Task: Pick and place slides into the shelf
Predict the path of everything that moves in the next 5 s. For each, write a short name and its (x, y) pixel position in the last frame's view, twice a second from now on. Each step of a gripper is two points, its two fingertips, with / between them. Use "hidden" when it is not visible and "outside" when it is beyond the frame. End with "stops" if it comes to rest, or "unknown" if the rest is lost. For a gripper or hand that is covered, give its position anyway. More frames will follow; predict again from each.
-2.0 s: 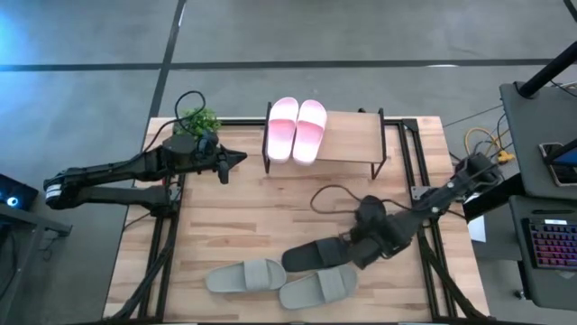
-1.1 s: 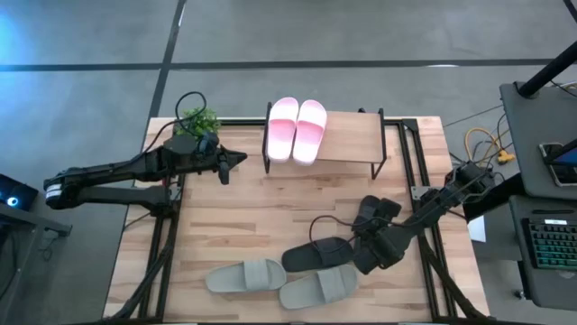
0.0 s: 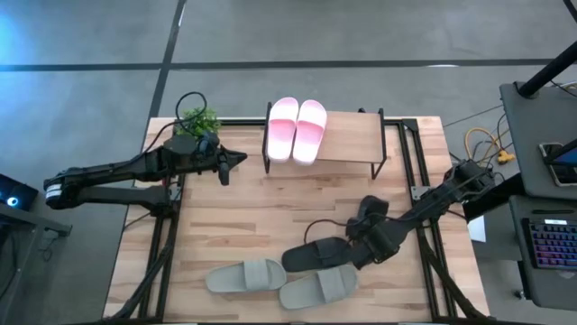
black slide sandal: (369, 231) (368, 231) (367, 230) (362, 233) (345, 194) (354, 140) (360, 138) (365, 136) (368, 136) stops
robot's right gripper: (364, 229)/(367, 218) (371, 224)/(374, 213) (376, 216)/(378, 211) (369, 217)/(370, 217) (352, 181)/(352, 180) (367, 119)/(367, 119) (363, 114)/(363, 114) (369, 121)/(369, 121) (374, 119)/(374, 119) stops

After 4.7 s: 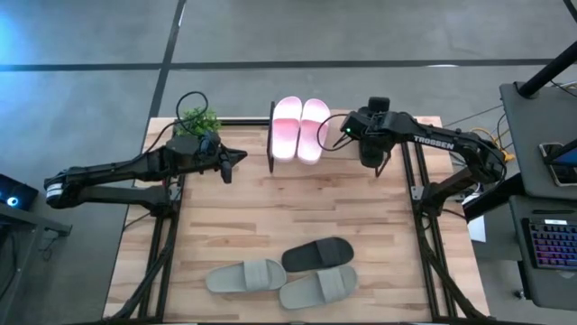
robot's left gripper: (246, 153)/(246, 153) (246, 153)/(246, 153) (246, 153)/(246, 153) (246, 153)/(246, 153) (246, 153)/(246, 153) (250, 169)/(250, 169) (265, 201)/(265, 201) (291, 224)/(291, 224) (312, 230)/(311, 235) (316, 236)/(314, 247) (321, 239)/(318, 249)
robot's right gripper: (373, 122)/(373, 120) (374, 122)/(376, 115) (375, 125)/(377, 117) (377, 131)/(379, 123) (375, 157)/(380, 150) (362, 201)/(367, 194) (359, 232)/(366, 227) (373, 254)/(379, 247) (383, 261)/(389, 255) (387, 261)/(393, 254) (389, 261)/(395, 254)

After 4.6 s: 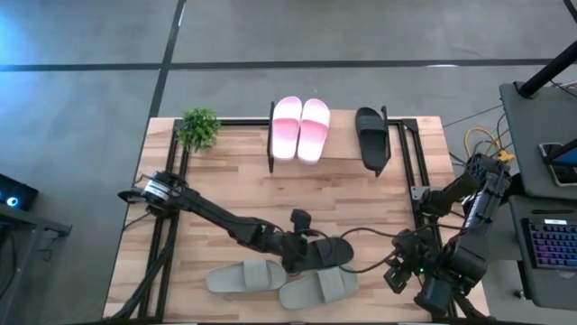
black slide sandal: (317, 255) (318, 255) (320, 255) (320, 249) (317, 233) (312, 213) (323, 181) (333, 156) (342, 137) (342, 131) (341, 130)
robot's left gripper: (318, 236)/(316, 247) (322, 239)/(319, 250) (327, 245)/(325, 251) (329, 242)/(329, 242) (313, 219)/(313, 219) (306, 193)/(306, 193) (313, 164)/(313, 164) (323, 128)/(324, 129) (329, 119)/(330, 121) (330, 113)/(332, 114) (329, 109)/(334, 114)
robot's right gripper: (387, 261)/(393, 254) (389, 260)/(395, 253) (390, 259)/(396, 252) (390, 258)/(396, 251) (379, 241)/(385, 235) (367, 222)/(372, 217) (369, 208)/(373, 203) (376, 181)/(380, 177) (382, 160)/(386, 157) (378, 166)/(382, 164) (374, 172)/(379, 169)

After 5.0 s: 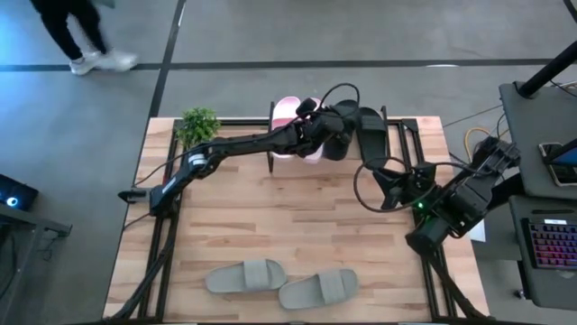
robot's left gripper: (328, 109)/(334, 114) (327, 115)/(334, 123) (321, 120)/(327, 129) (321, 124)/(327, 134) (294, 144)/(299, 155) (257, 170)/(264, 180) (235, 169)/(243, 178) (234, 168)/(242, 176) (237, 168)/(244, 176) stops
robot's right gripper: (374, 172)/(379, 170) (368, 180)/(374, 177) (364, 183)/(370, 181) (364, 181)/(370, 180) (364, 186)/(370, 184) (345, 192)/(348, 192) (330, 184)/(330, 184) (326, 179)/(326, 179) (333, 172)/(333, 172) (343, 161)/(343, 161) (343, 178)/(343, 178)

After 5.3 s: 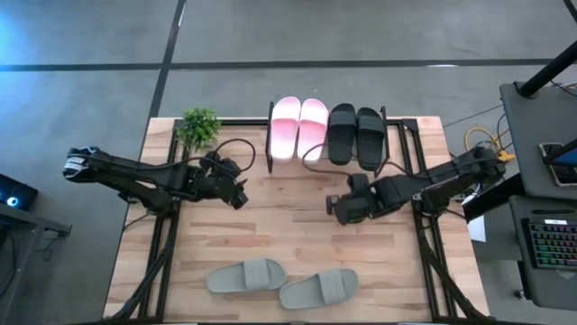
gray slide sandal: (246, 276) (246, 276) (246, 276) (246, 276) (249, 271) (254, 261) (260, 252) (288, 196) (296, 198) stops
robot's left gripper: (241, 169)/(247, 178) (247, 197)/(248, 208) (239, 221)/(238, 232) (235, 253)/(229, 265) (250, 259)/(244, 270) (256, 268)/(252, 274) (265, 237)/(265, 237) (281, 180)/(281, 180) (292, 182)/(295, 187) (284, 185)/(289, 197) (275, 207)/(276, 220)
robot's right gripper: (343, 203)/(343, 203) (347, 233)/(347, 233) (352, 253)/(357, 250) (358, 260)/(364, 256) (357, 262)/(363, 258) (358, 264)/(364, 259) (354, 257)/(361, 254) (362, 241)/(368, 240) (362, 242)/(368, 241) (364, 243)/(368, 242) (358, 278)/(362, 276)

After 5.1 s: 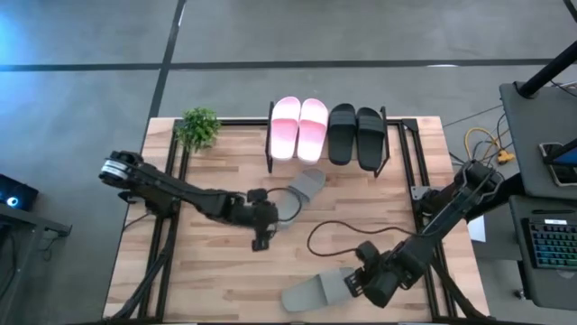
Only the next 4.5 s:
gray slide sandal: (298, 197) (298, 197) (298, 197) (298, 197) (298, 197) (298, 196) (293, 195) (288, 193) stops
gray slide sandal: (321, 290) (321, 290) (321, 290) (321, 290) (323, 287) (329, 272) (323, 246) (318, 221) (316, 216) (316, 216)
robot's left gripper: (276, 216)/(277, 229) (267, 255)/(265, 268) (272, 283)/(271, 286) (272, 301)/(272, 302) (283, 306)/(283, 306) (299, 294)/(299, 295) (312, 258)/(312, 258) (292, 257)/(292, 257) (266, 226)/(266, 227) (270, 200)/(271, 200)
robot's right gripper: (357, 279)/(360, 277) (351, 288)/(355, 285) (358, 293)/(361, 291) (363, 298)/(366, 297) (351, 315)/(353, 314) (346, 279)/(349, 278) (335, 233)/(338, 231) (339, 246)/(342, 244) (328, 260)/(331, 259) (319, 256)/(321, 254)

